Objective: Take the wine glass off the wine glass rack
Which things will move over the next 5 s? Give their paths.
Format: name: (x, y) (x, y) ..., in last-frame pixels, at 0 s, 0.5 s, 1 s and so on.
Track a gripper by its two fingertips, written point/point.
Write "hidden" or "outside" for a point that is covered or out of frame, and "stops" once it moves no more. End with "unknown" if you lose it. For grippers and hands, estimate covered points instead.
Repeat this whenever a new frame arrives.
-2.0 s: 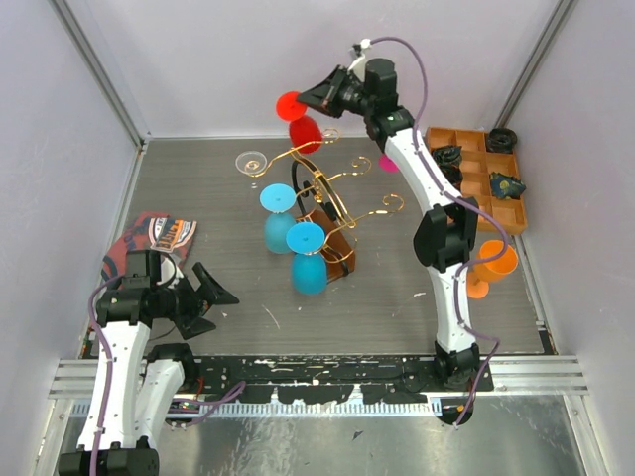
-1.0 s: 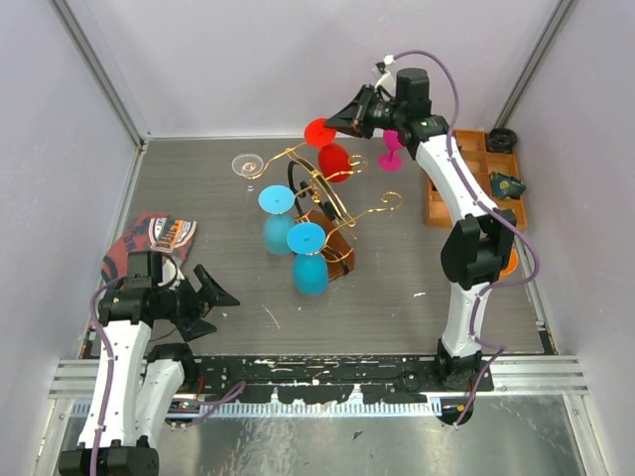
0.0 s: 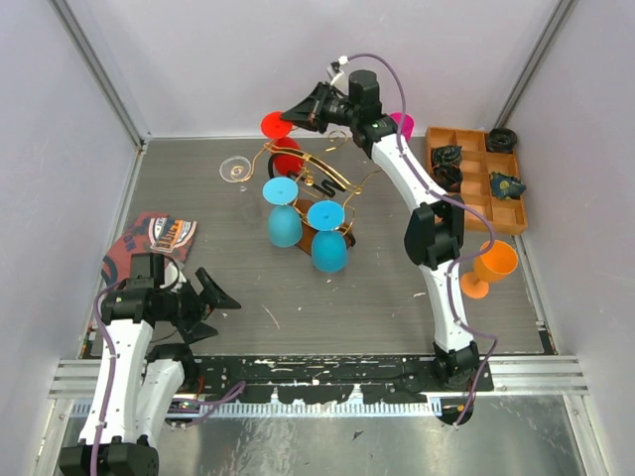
red wine glass: (284, 146) (346, 117) (391, 127) (446, 151) (497, 154) (521, 134) (493, 139) (464, 142) (447, 140) (433, 145) (429, 155)
robot's right gripper: (283, 118)/(283, 118) (347, 91)/(347, 92) (388, 100)/(388, 100) (431, 125)/(431, 125) (460, 137)/(461, 137) (477, 131)/(478, 131) (452, 149)/(453, 149) (429, 155)/(429, 155) (413, 156)/(413, 155) (403, 165)/(403, 165) (398, 176)/(399, 175)

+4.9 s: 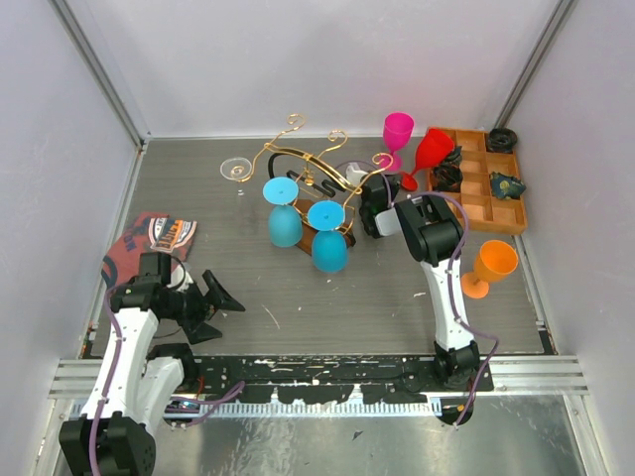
red wine glass: (430, 155) (419, 160) (418, 164) (411, 167) stops
robot's right gripper: (399, 175)/(399, 175) (392, 182)/(395, 177) (392, 189)/(400, 178) (390, 197)/(401, 183) (387, 207)/(400, 191) (384, 228)/(398, 213) (382, 255)/(399, 241) (392, 262)/(419, 251) (416, 260)/(449, 260) (409, 195)/(430, 201) (357, 212)/(373, 218)

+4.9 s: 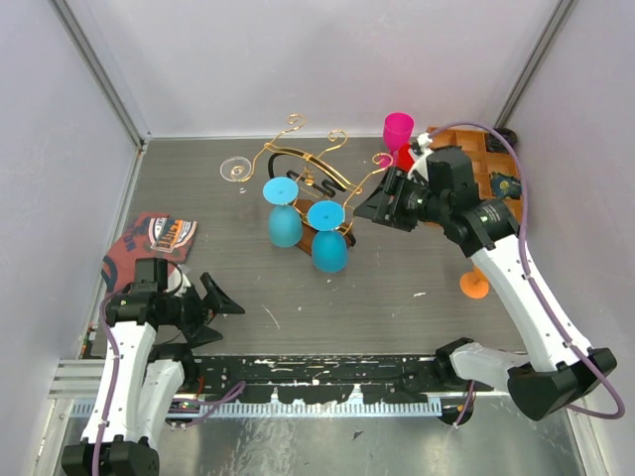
blue wine glass: (327, 237) (327, 237) (327, 238) (333, 233) (344, 227) (349, 223) (345, 221) (349, 228) (356, 232) (361, 230) (353, 223)
robot's right gripper: (356, 212)/(372, 218) (337, 207)/(350, 212) (328, 208)/(339, 211) (327, 213)/(329, 214) (334, 208)/(334, 208) (344, 202)/(344, 202) (339, 199)/(340, 199) (344, 207)/(344, 207) (349, 212)/(349, 212) (358, 209)/(358, 209) (350, 197)/(350, 197)

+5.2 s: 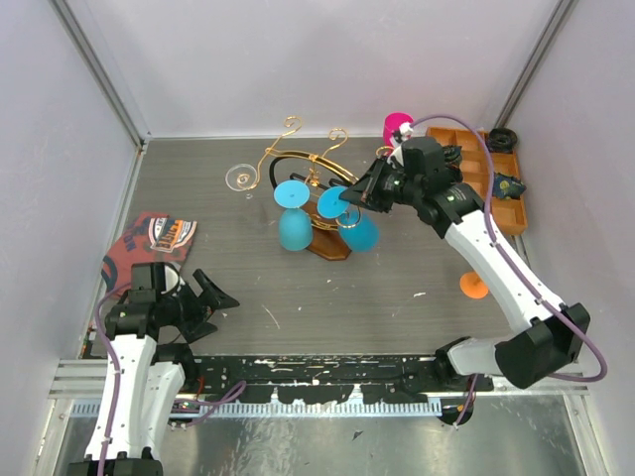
blue wine glass: (348, 220) (336, 245) (344, 275) (372, 287) (400, 280) (396, 265) (391, 275) (386, 277) (378, 282) (376, 289) (370, 291)
robot's right gripper: (341, 197)/(342, 197) (326, 210)/(326, 211) (325, 272)/(325, 272) (339, 288)/(339, 288) (365, 291)/(365, 291) (363, 282)/(363, 282) (361, 291)/(362, 291) (360, 294)/(360, 293) (356, 301)/(360, 296) (351, 309)/(357, 298) (321, 322)/(331, 312)

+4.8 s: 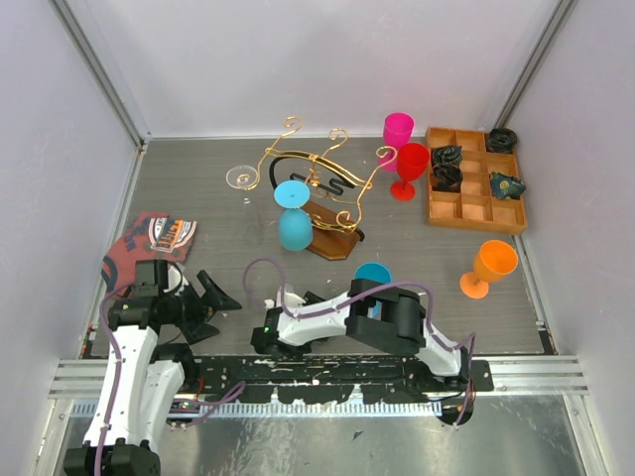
robot's right gripper: (339, 318)/(346, 307) (255, 306)/(270, 298) (308, 196)/(320, 197) (311, 180)/(321, 183) (302, 182)/(312, 185) (300, 186)/(310, 189) (300, 190)/(306, 192) (301, 188)/(306, 189) (295, 188)/(300, 189) (302, 189)/(311, 191) (298, 193)/(307, 195)

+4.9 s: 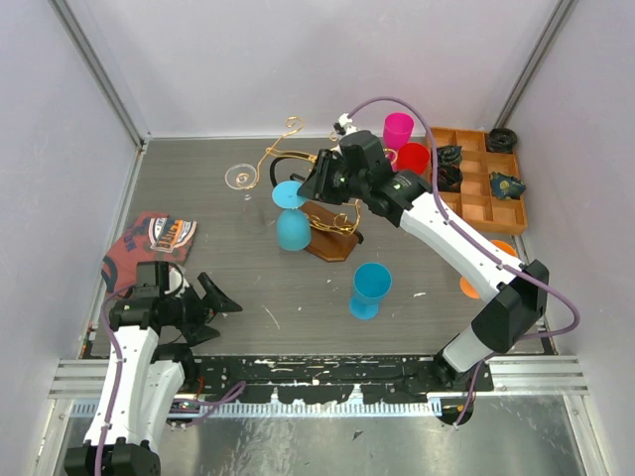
light blue wine glass: (292, 215) (291, 216) (290, 216) (290, 216) (293, 216) (299, 218) (305, 215) (311, 206) (294, 207) (291, 210) (317, 239)
gold wire rack with wooden base: (319, 193) (319, 193) (319, 193) (319, 194) (318, 194) (315, 194) (312, 193) (309, 191) (308, 186) stops
clear wine glass: (248, 203) (248, 203) (248, 203) (248, 203) (248, 203) (245, 205) (244, 208) (243, 214) stops
robot's right gripper: (299, 193)/(308, 194) (298, 192)/(306, 194) (297, 193)/(305, 194) (297, 192)/(304, 193) (290, 192)/(298, 193) (286, 197)/(290, 197) (290, 194)/(290, 194) (308, 185)/(308, 185) (283, 184)/(284, 185) (281, 190)/(281, 190) (283, 256)/(283, 256)

